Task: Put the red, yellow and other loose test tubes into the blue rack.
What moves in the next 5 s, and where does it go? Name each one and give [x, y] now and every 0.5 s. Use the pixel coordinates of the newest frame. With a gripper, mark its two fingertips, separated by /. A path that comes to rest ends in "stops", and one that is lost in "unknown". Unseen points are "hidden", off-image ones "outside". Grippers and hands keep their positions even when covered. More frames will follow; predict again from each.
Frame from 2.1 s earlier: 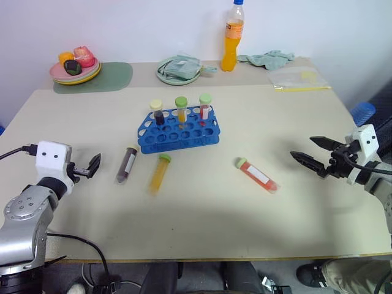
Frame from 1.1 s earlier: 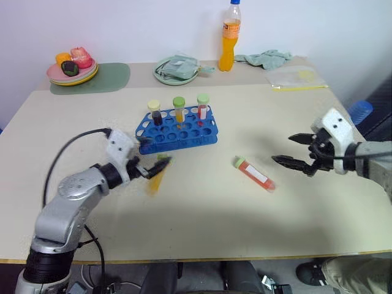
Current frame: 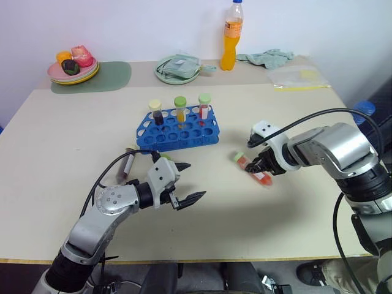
red test tube with green cap: [254, 170] [205, 100] [198, 106] [201, 113] [202, 119] [204, 125] [204, 125] [207, 125] stops
yellow test tube with green cap: [159, 175] [157, 175] [154, 175] [153, 175] [154, 175] [154, 175] [155, 175] [159, 164] [158, 123] [169, 119] [181, 115]
left gripper: [191, 165]/[206, 191] [165, 152]/[185, 167] [151, 143]/[172, 155] [156, 145]/[177, 158] [152, 144]/[175, 157] [148, 148]/[172, 159] [147, 165]/[165, 172] [153, 161]/[165, 164] [153, 119]/[166, 123] [164, 115]/[177, 118] [175, 110]/[188, 112]
right gripper: [244, 170]/[252, 162] [197, 97]/[211, 92] [191, 102]/[203, 100] [195, 110]/[206, 107] [198, 107]/[217, 99] [205, 114]/[228, 99] [220, 160]/[233, 133] [216, 181]/[225, 151] [213, 178]/[223, 149] [210, 175]/[222, 148] [208, 172]/[221, 146]

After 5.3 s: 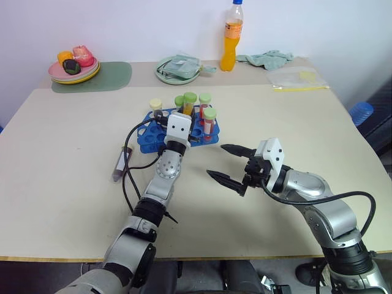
yellow test tube with green cap: [187, 112] [186, 114] [187, 116] [186, 123] [184, 128] [181, 128] [180, 128] [182, 128] stops
dark test tube with cream cap: [122, 163] [122, 163] [122, 163] [121, 163] hidden [115, 164] [114, 165] [103, 130] [124, 103] [154, 116] [160, 121]
left gripper: [181, 108]/[194, 109] [180, 108]/[194, 110] [182, 110]/[194, 112] [178, 112]/[197, 115] [137, 88]/[168, 89] [107, 129]/[131, 136] [108, 156]/[122, 160] [96, 127]/[107, 128] [116, 104]/[129, 106] [148, 115]/[160, 117] [152, 119]/[166, 122]
right gripper: [206, 170]/[220, 146] [206, 170]/[220, 146] [205, 170]/[219, 145] [204, 169]/[219, 145] [203, 169]/[218, 145] [202, 171]/[215, 145] [205, 179]/[215, 151] [205, 181]/[215, 154] [201, 180]/[212, 152] [198, 174]/[210, 147] [197, 172]/[210, 146]

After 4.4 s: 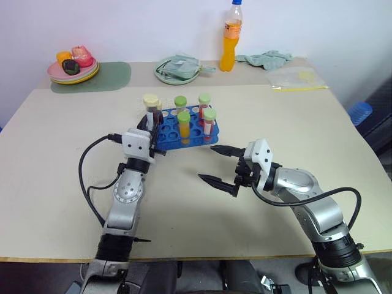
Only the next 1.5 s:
dark test tube with cream cap: [153, 116] [160, 119] [159, 129] [159, 131]
left gripper: [146, 115]/[159, 116] [154, 119]/[165, 121] [145, 120]/[169, 126] [117, 136]/[142, 147]
right gripper: [198, 175]/[209, 147] [197, 172]/[210, 146] [198, 171]/[211, 145] [249, 164]/[266, 143]

